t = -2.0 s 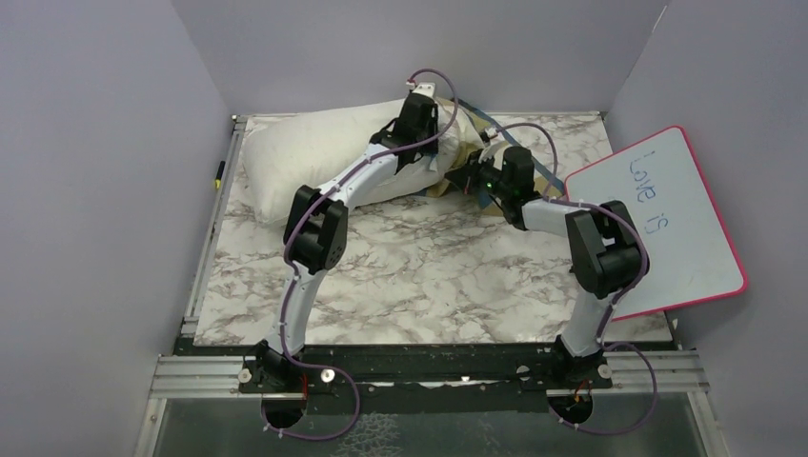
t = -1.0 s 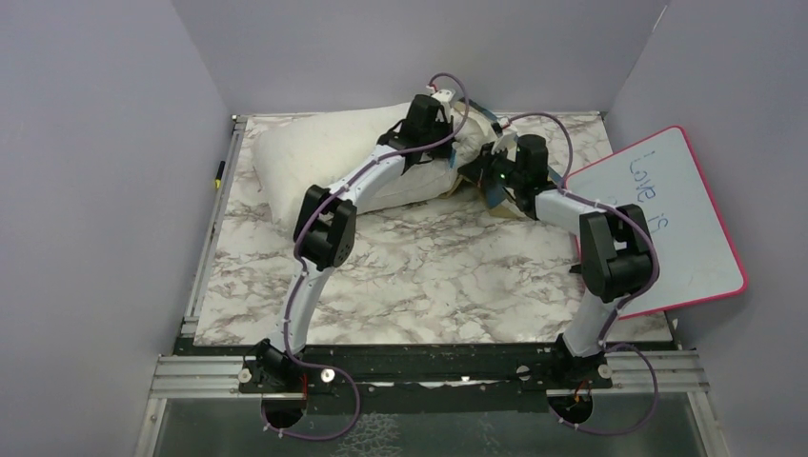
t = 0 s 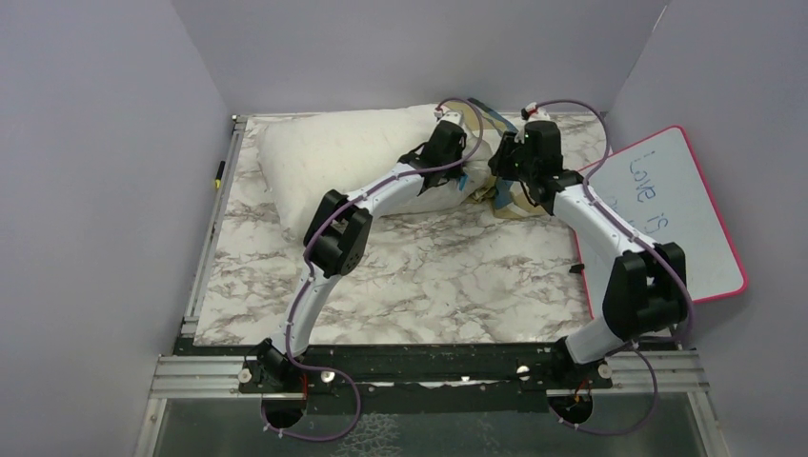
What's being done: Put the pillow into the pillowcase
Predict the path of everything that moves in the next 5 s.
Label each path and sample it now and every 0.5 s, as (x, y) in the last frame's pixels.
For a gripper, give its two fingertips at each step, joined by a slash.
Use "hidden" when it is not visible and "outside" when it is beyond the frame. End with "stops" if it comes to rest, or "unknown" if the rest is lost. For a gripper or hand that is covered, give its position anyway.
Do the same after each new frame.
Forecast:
white pillow: (364, 165) (364, 165) (364, 165) (364, 165) (359, 163) (356, 162) (356, 162) (356, 162) (349, 160) (341, 159) (341, 159)
blue and tan patchwork pillowcase: (502, 167) (502, 167) (502, 166) (502, 165) (495, 163) (491, 162) (491, 162) (490, 162) (487, 162) stops
robot's left gripper: (456, 167)/(456, 167) (457, 166)/(457, 166) (453, 158)/(453, 158) (451, 155)/(451, 155) (434, 165)/(450, 156) (370, 143)/(403, 143) (454, 157)/(454, 157) (462, 158)/(462, 158) (438, 170)/(443, 168) (412, 174)/(422, 167) (415, 171)/(433, 158)
robot's right gripper: (491, 162)/(502, 163) (491, 159)/(491, 159) (453, 156)/(453, 156) (460, 176)/(460, 176) (450, 189)/(450, 189) (443, 176)/(443, 176) (450, 168)/(450, 168) (450, 162)/(450, 162) (440, 167)/(440, 167) (428, 188)/(433, 189) (421, 188)/(429, 191)

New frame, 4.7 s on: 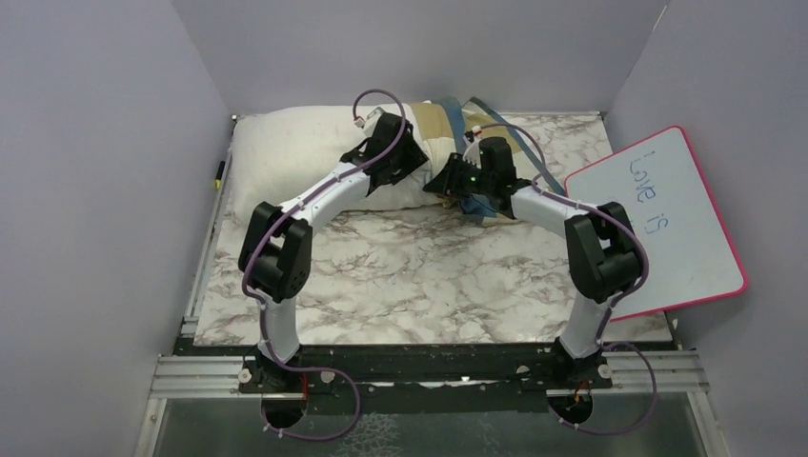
white pillow: (341, 159) (341, 159) (343, 150) (343, 148) (343, 148) (345, 145) (345, 139) (347, 130) (352, 135) (356, 134) (370, 127)
blue and tan patchwork pillowcase: (484, 162) (484, 162) (481, 154) (489, 157) (489, 157) (488, 157) (486, 160) (482, 164) (478, 178) (477, 182) (480, 176)
robot's left gripper: (408, 169)/(424, 157) (426, 167)/(431, 164) (438, 129)/(438, 129) (437, 124)/(437, 124) (436, 120)/(436, 120) (436, 116)/(436, 116) (437, 113)/(437, 113) (449, 89)/(449, 89) (413, 68)/(428, 54) (342, 112)/(372, 117) (368, 133)/(381, 151)
robot's right gripper: (424, 189)/(430, 191) (422, 190)/(433, 194) (444, 189)/(462, 198) (421, 188)/(440, 205) (435, 184)/(448, 196) (416, 173)/(416, 173) (401, 186)/(401, 186) (401, 161)/(401, 161) (404, 155)/(404, 155) (409, 145)/(409, 145) (427, 138)/(427, 138)

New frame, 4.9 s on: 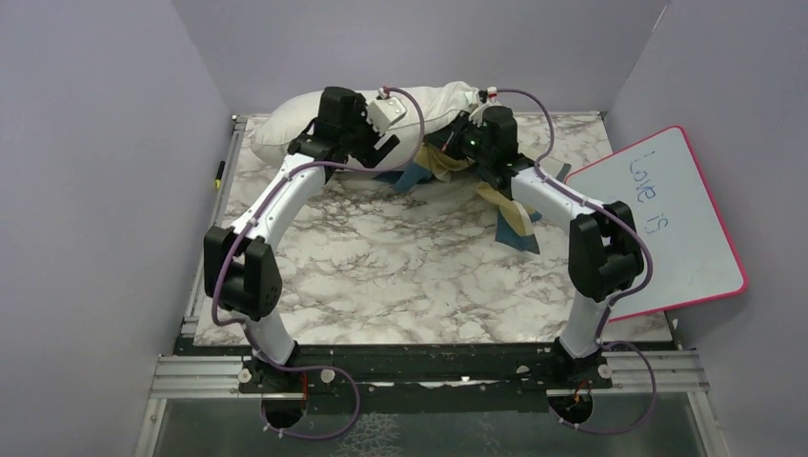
white pillow: (367, 129) (381, 121) (384, 129) (393, 187) (390, 218) (385, 220) (385, 216) (388, 215) (384, 214) (377, 212) (375, 212)
blue and tan patchwork pillowcase: (480, 178) (480, 167) (478, 175) (478, 188) (483, 179) (486, 167) (484, 161) (479, 153) (471, 148) (465, 146) (459, 145)
robot's left gripper: (361, 125)/(382, 151) (389, 132)/(389, 132) (398, 124)/(398, 124) (411, 133)/(411, 133) (397, 160)/(398, 159) (346, 144)/(367, 124) (377, 147)/(402, 130) (410, 154)/(415, 152) (367, 143)/(367, 143) (353, 159)/(353, 159) (344, 166)/(344, 166)
robot's right gripper: (427, 138)/(427, 138) (414, 124)/(414, 124) (402, 129)/(402, 129) (404, 114)/(404, 114) (382, 124)/(387, 131) (439, 94)/(450, 103) (442, 161)/(454, 162) (451, 195)/(470, 192) (443, 193)/(462, 188) (442, 213)/(459, 200) (445, 197)/(445, 197)

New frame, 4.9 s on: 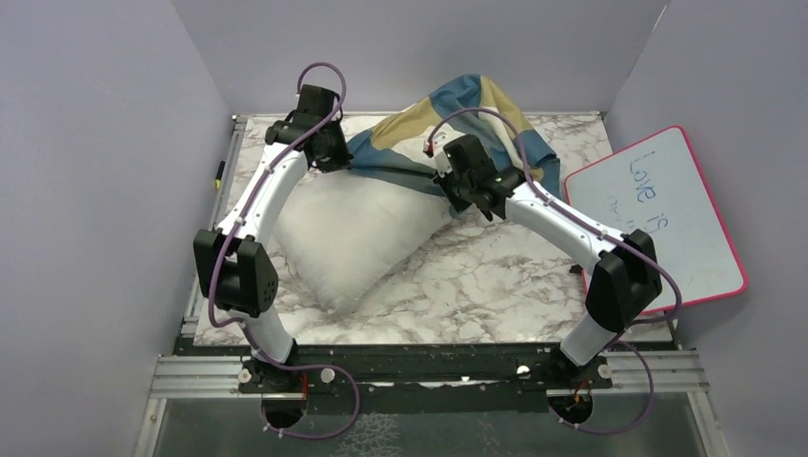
white pillow: (376, 211) (368, 215) (364, 217) (364, 217) (363, 217) (381, 216) (412, 215) (424, 215) (423, 214) (418, 210) (413, 206)
blue and tan patchwork pillowcase: (461, 144) (449, 149) (442, 154) (439, 157) (440, 157) (458, 175) (488, 203) (498, 213) (494, 209) (490, 198) (486, 187)
robot's left gripper: (348, 164)/(348, 164) (335, 179)/(335, 179) (307, 184)/(330, 171) (264, 218)/(295, 188) (291, 270)/(307, 251) (328, 234)/(331, 230) (327, 230)/(339, 218) (291, 204)/(320, 186) (325, 201)/(338, 195) (336, 198)/(336, 198) (334, 201)/(334, 201)
robot's right gripper: (454, 196)/(454, 196) (396, 233)/(396, 233) (382, 228)/(382, 228) (386, 221)/(386, 221) (387, 223)/(387, 223) (368, 250)/(368, 250) (374, 255)/(387, 245) (376, 145)/(405, 140) (397, 148)/(406, 145) (366, 158)/(366, 158) (327, 166)/(327, 166)

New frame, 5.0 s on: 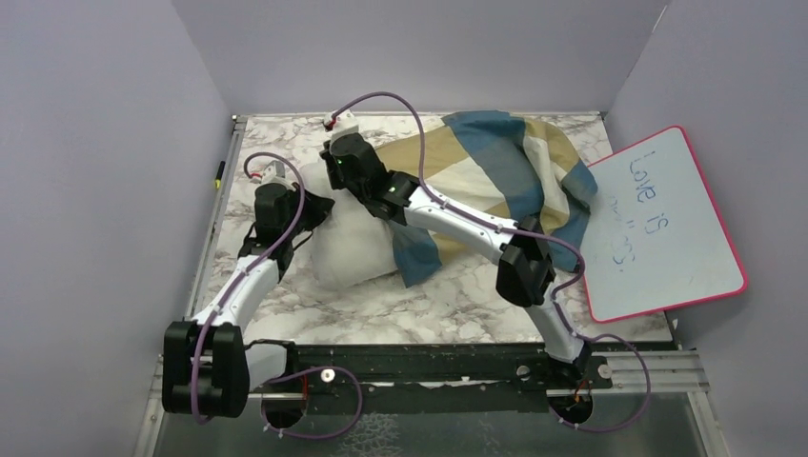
blue and tan patchwork pillowcase: (486, 187) (469, 170) (458, 162) (456, 163) (456, 164) (455, 163) (455, 162) (458, 177) stops
robot's left gripper: (334, 201)/(334, 201) (319, 209)/(319, 208) (312, 219)/(334, 205) (330, 241)/(338, 235) (336, 231)/(336, 231) (335, 230)/(335, 230) (333, 229)/(333, 229) (329, 231)/(329, 231) (319, 223)/(329, 217) (321, 221)/(345, 222) (335, 217)/(356, 237)
robot's right gripper: (326, 165)/(326, 165) (298, 171)/(305, 168) (377, 205)/(399, 189) (409, 236)/(423, 226) (325, 237)/(325, 237) (383, 251)/(397, 238) (419, 245)/(421, 243) (362, 246)/(362, 246) (393, 253)/(423, 241) (443, 222)/(472, 240) (447, 209)/(469, 225)

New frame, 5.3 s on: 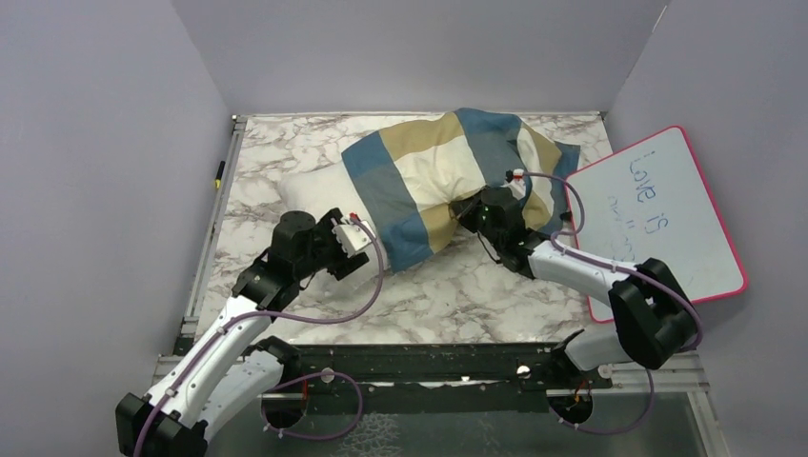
white pillow: (401, 203) (414, 202) (409, 205) (399, 208) (393, 198) (386, 188) (380, 184) (375, 207) (368, 224) (360, 227) (356, 227)
blue and tan patchwork pillowcase: (454, 179) (476, 174) (457, 142) (428, 104) (426, 94) (424, 85) (426, 86) (439, 129) (443, 161) (436, 164) (436, 164)
robot's left gripper: (349, 227)/(364, 253) (369, 244)/(369, 244) (382, 202)/(382, 202) (341, 202)/(341, 202) (308, 205)/(312, 202) (260, 177)/(277, 163) (312, 179)/(333, 175) (318, 163)/(338, 160) (394, 165)/(407, 165) (445, 181)/(454, 182) (440, 179)/(447, 179)
robot's right gripper: (454, 203)/(454, 203) (468, 183)/(468, 183) (489, 117)/(489, 117) (402, 142)/(402, 142) (380, 133)/(406, 132) (442, 166)/(466, 171) (423, 178)/(425, 179) (400, 222)/(405, 222) (452, 178)/(469, 175) (470, 185)/(483, 182) (473, 177)/(484, 174)

